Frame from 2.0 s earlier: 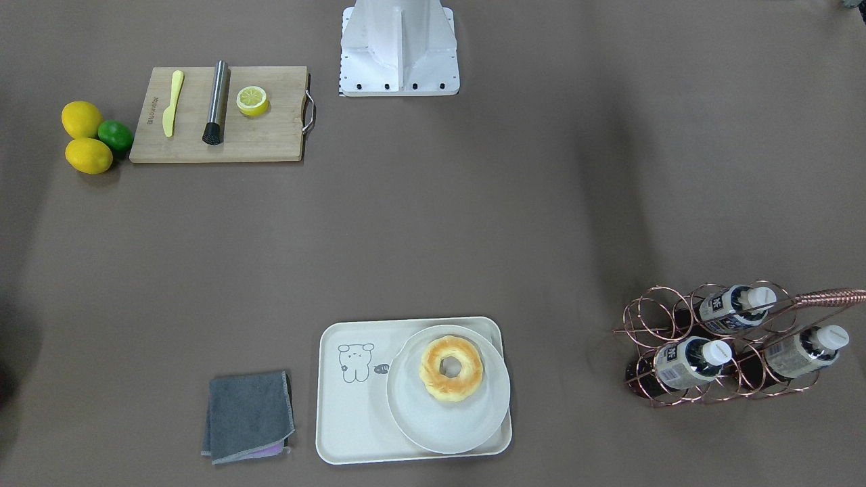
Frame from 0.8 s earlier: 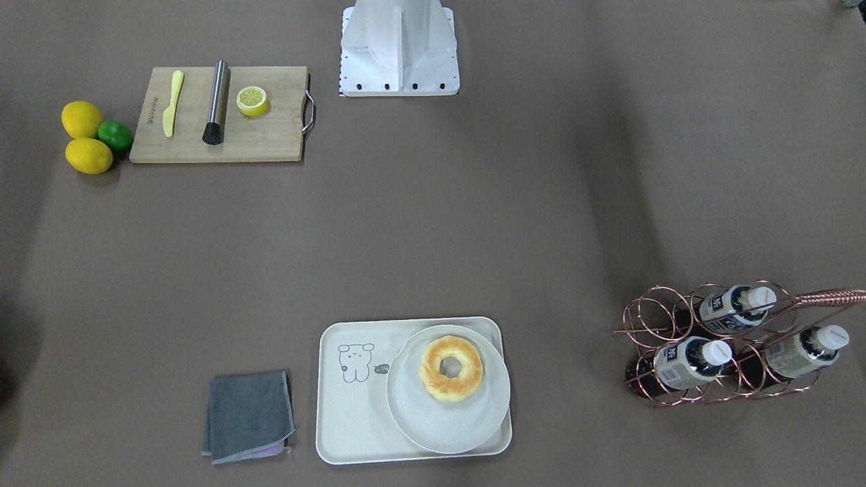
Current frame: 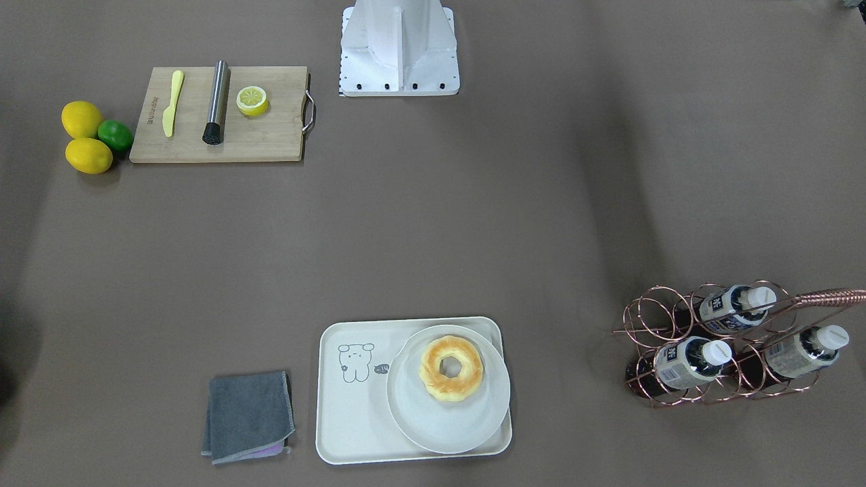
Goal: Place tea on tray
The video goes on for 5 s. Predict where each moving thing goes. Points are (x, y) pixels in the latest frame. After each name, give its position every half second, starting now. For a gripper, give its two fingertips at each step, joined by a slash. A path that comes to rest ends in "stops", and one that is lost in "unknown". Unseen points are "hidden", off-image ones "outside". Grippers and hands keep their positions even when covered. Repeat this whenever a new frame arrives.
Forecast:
robot's left gripper: outside outside outside outside outside outside outside/(842, 143) (837, 180)/(778, 160) (825, 202)/(757, 193) (821, 230)/(752, 228) (801, 269)/(736, 268)

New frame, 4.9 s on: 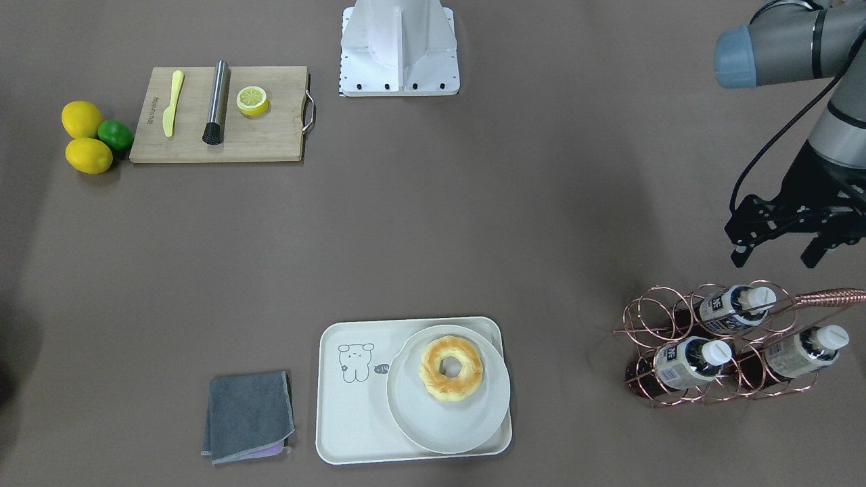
tea bottle with white cap: (724, 311) (724, 311) (724, 311) (724, 311) (728, 311) (735, 308) (738, 296) (688, 243) (639, 190) (583, 164) (518, 168)
robot's left gripper: (805, 263)/(739, 263) (790, 286)/(728, 286) (787, 290)/(730, 290) (777, 304)/(733, 304) (767, 310)/(743, 310) (785, 307)/(762, 306) (817, 277)/(792, 275) outside/(849, 225) (765, 169)/(740, 168) (591, 129)/(570, 131) (479, 131)/(459, 134)

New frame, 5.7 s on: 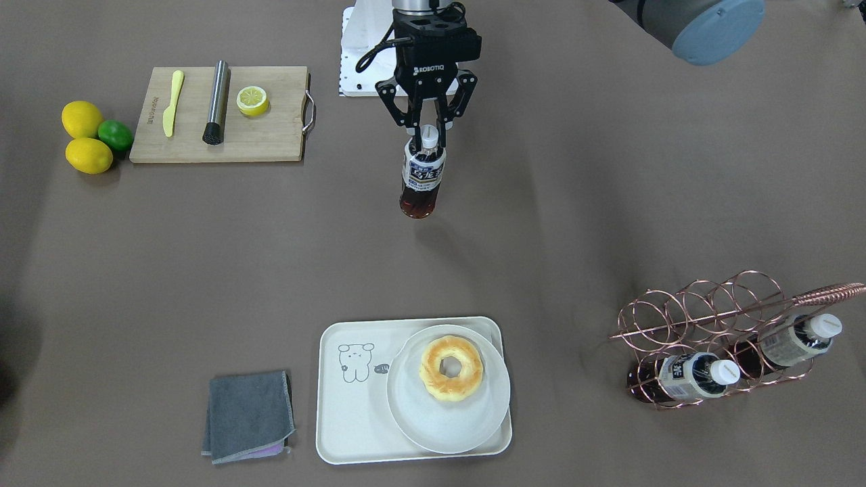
tea bottle with white cap: (422, 174) (416, 187) (410, 199) stops
robot's left gripper: (429, 160)/(409, 163) (423, 170)/(404, 173) (438, 164)/(390, 171) (450, 154)/(391, 156) (514, 185)/(453, 182) (607, 210)/(545, 208) (793, 204)/(726, 202) outside/(849, 185) outside outside outside
robot's right gripper: outside outside outside outside outside outside outside (76, 159)/(9, 166) (239, 149)/(173, 152) (338, 137)/(275, 139) (392, 148)/(334, 151)

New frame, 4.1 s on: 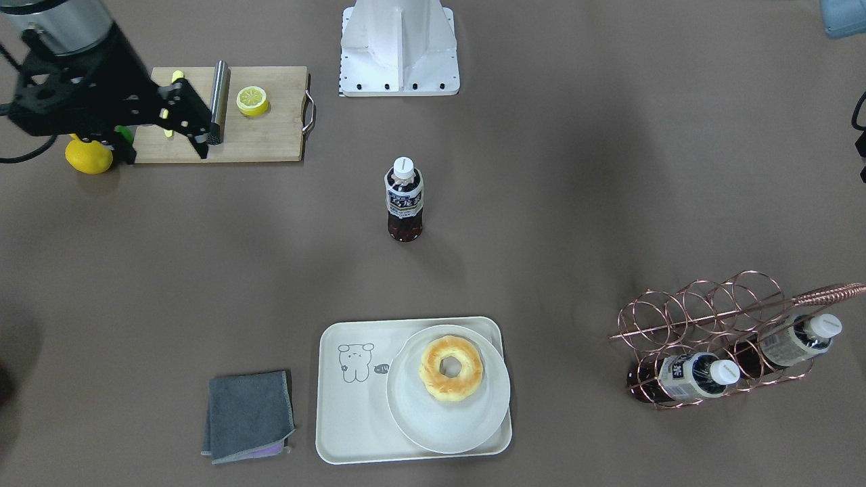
tea bottle with white cap: (405, 202) (405, 202) (405, 202) (405, 202) (405, 202) (405, 202) (397, 208) (390, 214) (374, 239) (343, 306) (341, 349)
robot's right gripper: (272, 141)/(206, 144) (356, 141)/(294, 144) (404, 151)/(345, 153) (419, 173)/(361, 174) (423, 174)/(372, 176) (423, 172)/(378, 173) (413, 175)/(387, 175) (405, 177)/(385, 178) (376, 205)/(353, 205) (341, 290)/(316, 289) (339, 350)/(314, 349)

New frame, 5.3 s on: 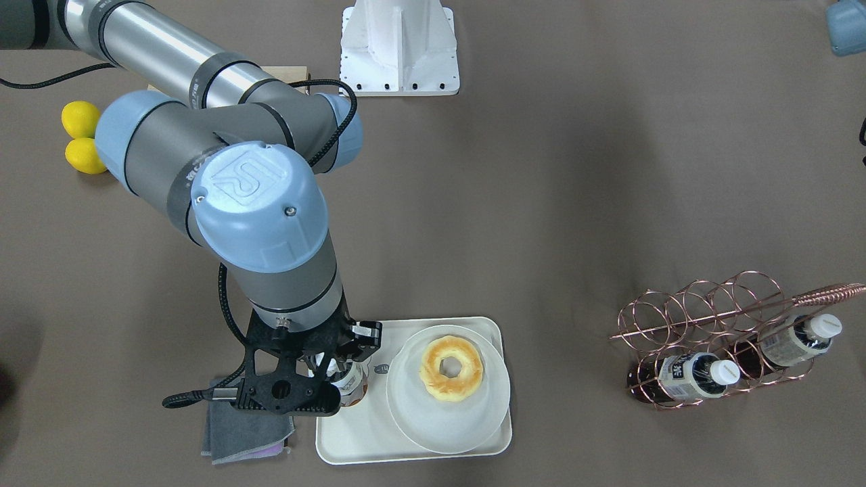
robot's right gripper: (339, 364)/(315, 363) (347, 366)/(324, 366) (354, 367)/(326, 366) (380, 357)/(311, 358) (375, 272)/(298, 271) (271, 197)/(196, 191) (116, 201)/(34, 200) outside outside outside outside

